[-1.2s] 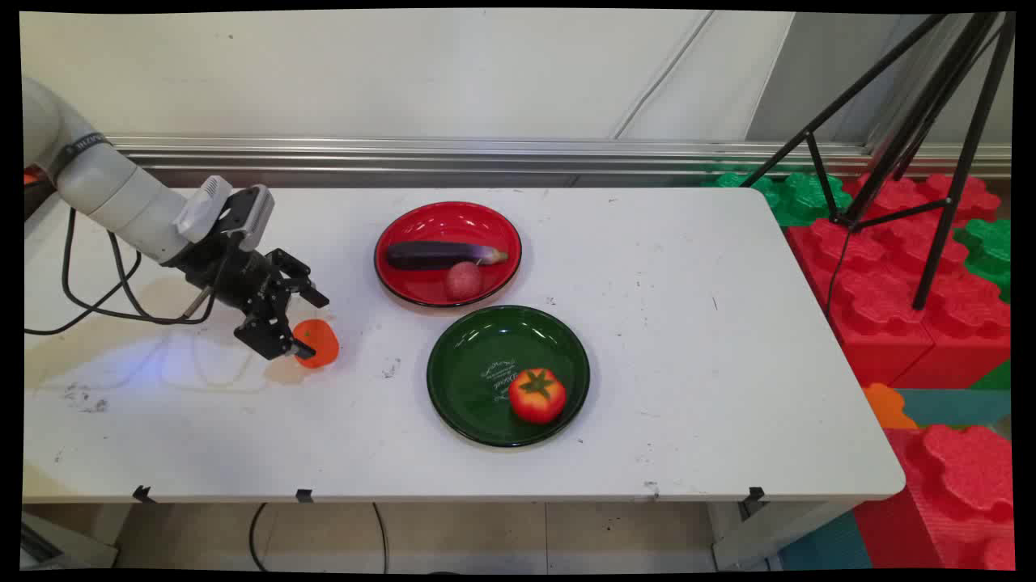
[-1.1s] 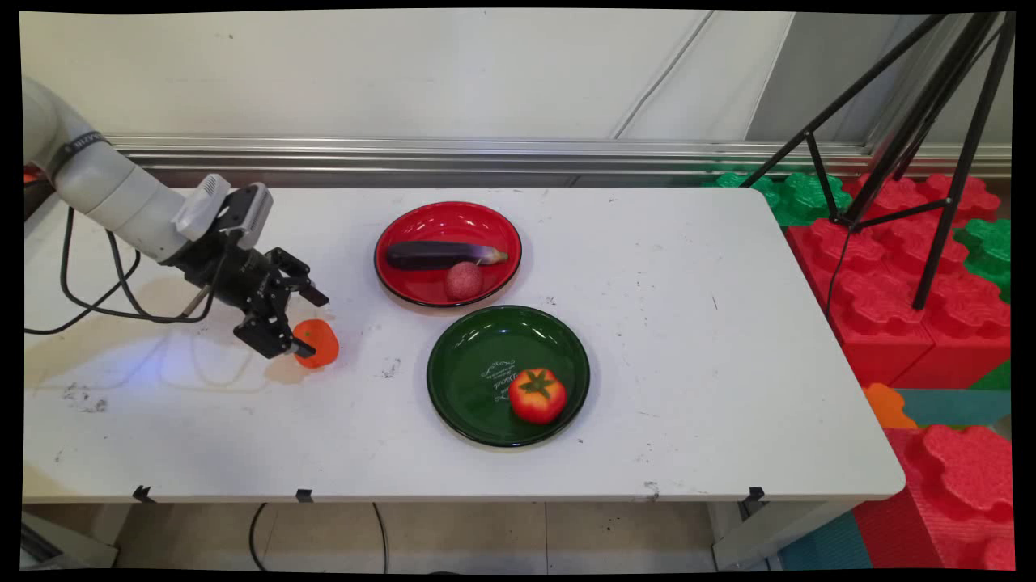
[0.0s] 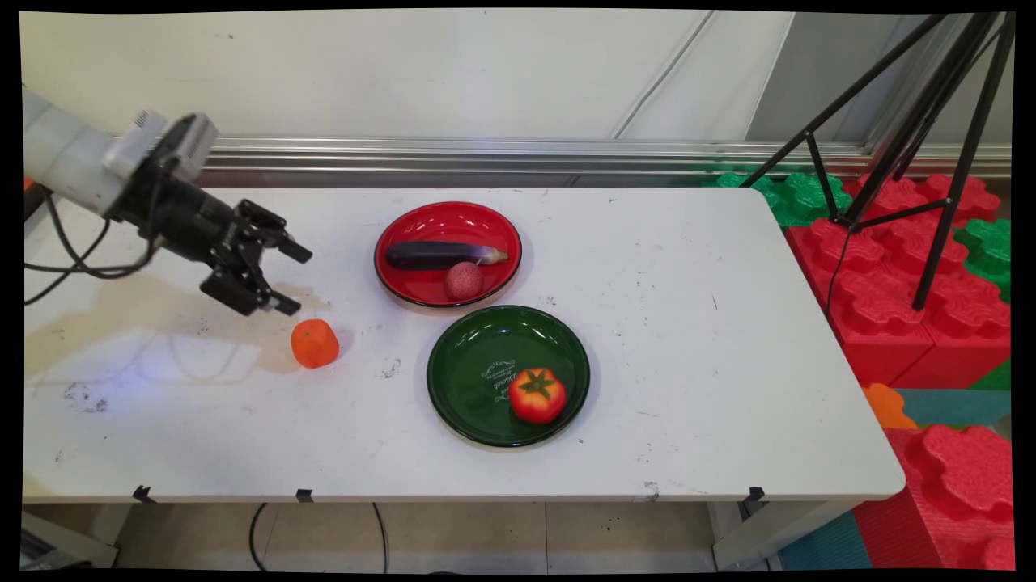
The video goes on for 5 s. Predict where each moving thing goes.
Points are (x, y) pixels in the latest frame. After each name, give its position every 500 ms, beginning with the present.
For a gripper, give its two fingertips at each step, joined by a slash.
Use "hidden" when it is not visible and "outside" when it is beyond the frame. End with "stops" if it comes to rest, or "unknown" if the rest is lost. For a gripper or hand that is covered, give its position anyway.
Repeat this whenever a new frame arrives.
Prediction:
robot gripper: (298, 309)/(309, 255) (278, 282)/(292, 230) (292, 256)/(302, 206) (314, 230)/(319, 182) (364, 218)/(363, 171) (390, 230)/(393, 186) (410, 246)/(417, 204) (414, 258)/(423, 217) (416, 264)/(428, 228) (421, 264)/(432, 238) (423, 260)/(431, 241)

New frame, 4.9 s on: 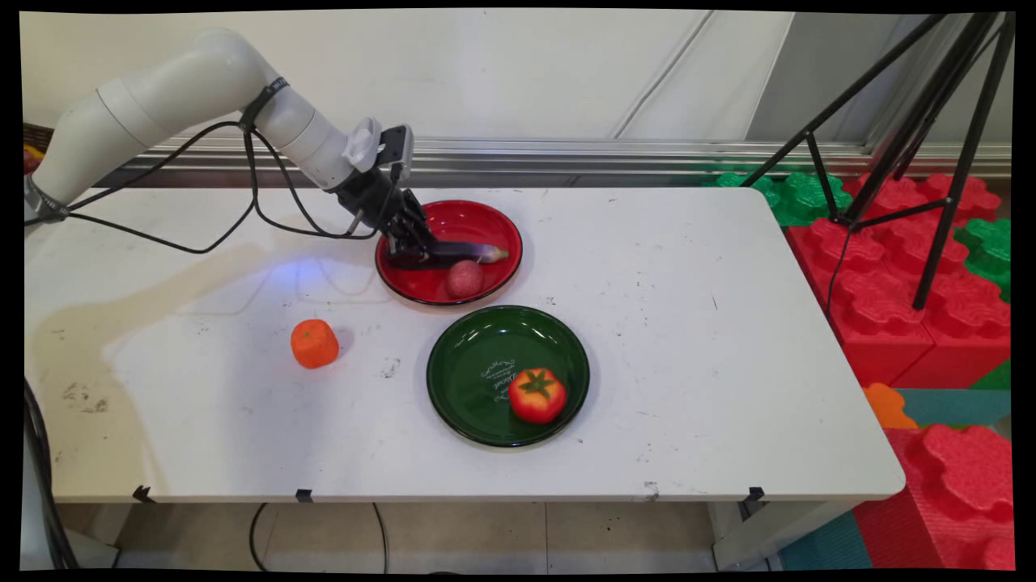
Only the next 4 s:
purple eggplant: (445, 254) (439, 240) (432, 227) (415, 218) (379, 226) (337, 245) (307, 270) (301, 290) (306, 304)
robot gripper: (424, 262)/(432, 243) (417, 248)/(425, 230) (410, 235)/(418, 218) (393, 228)/(400, 208) (354, 233)/(362, 214) (311, 251)/(320, 232) (282, 276)/(292, 255) (275, 295)/(288, 265) (278, 309)/(296, 264)

